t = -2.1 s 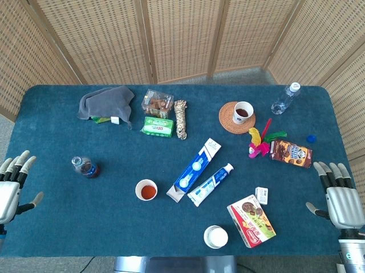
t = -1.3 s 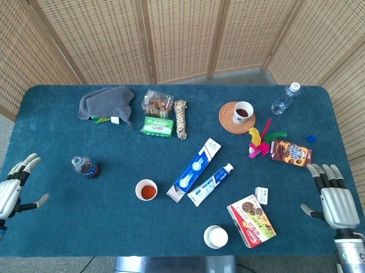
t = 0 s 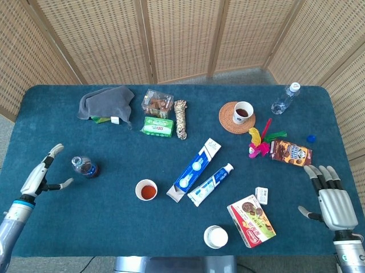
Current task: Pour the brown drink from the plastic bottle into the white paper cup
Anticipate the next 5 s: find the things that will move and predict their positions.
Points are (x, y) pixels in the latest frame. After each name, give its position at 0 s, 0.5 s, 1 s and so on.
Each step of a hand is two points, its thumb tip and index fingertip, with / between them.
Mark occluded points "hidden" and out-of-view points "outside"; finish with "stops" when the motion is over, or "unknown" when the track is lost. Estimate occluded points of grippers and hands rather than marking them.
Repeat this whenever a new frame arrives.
plastic bottle of brown drink: (87, 167) (87, 167) (87, 167) (87, 167) (88, 166) (86, 164) (88, 163) (104, 165) (113, 165) (116, 164) (122, 164)
left hand: (72, 179)/(63, 147) (84, 177)/(76, 144) (91, 175)/(83, 143) (95, 174)/(88, 142) (96, 169)/(92, 144) (95, 168)/(96, 153) (97, 170)/(101, 154) (110, 176)/(119, 162) (119, 174)/(129, 162) (124, 174)/(134, 164) (130, 175)/(140, 166)
right hand: (299, 207)/(305, 166) (300, 206)/(306, 166) (300, 206)/(307, 166) (301, 206)/(308, 165) (302, 206)/(309, 165) (302, 205)/(310, 164) (302, 206)/(310, 165) (304, 205)/(312, 164) (304, 205)/(314, 164) (305, 204)/(315, 163) (306, 204)/(317, 162)

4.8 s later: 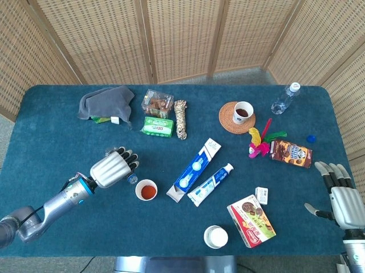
plastic bottle of brown drink: (119, 164) (125, 164) (125, 164) (125, 164) (124, 164) (124, 164) (123, 164) (110, 161) (96, 158) (89, 157) (93, 157)
left hand: (128, 175)/(137, 165) (135, 176)/(144, 168) (135, 177)/(143, 171) (135, 179)/(143, 172) (134, 179)/(143, 173) (133, 178)/(142, 172) (132, 176)/(141, 167) (118, 170)/(124, 157) (104, 162)/(106, 146) (96, 157)/(95, 142) (99, 157)/(97, 142)
right hand: (305, 204)/(315, 163) (308, 204)/(319, 162) (309, 203)/(321, 162) (309, 203)/(322, 162) (310, 203)/(323, 161) (310, 203)/(322, 162) (308, 204)/(320, 162) (305, 205)/(315, 164) (301, 207)/(310, 166) (299, 208)/(306, 167) (297, 209)/(303, 168)

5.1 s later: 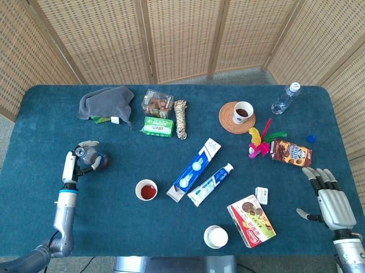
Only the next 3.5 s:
plastic bottle of brown drink: (94, 158) (99, 161) (99, 160) (100, 163) stops
left hand: (100, 157)/(98, 143) (104, 160)/(99, 144) (104, 163)/(88, 136) (97, 168)/(82, 140) (95, 171)/(81, 141) (95, 176)/(79, 144) (92, 183)/(77, 150) (59, 192)/(44, 156)

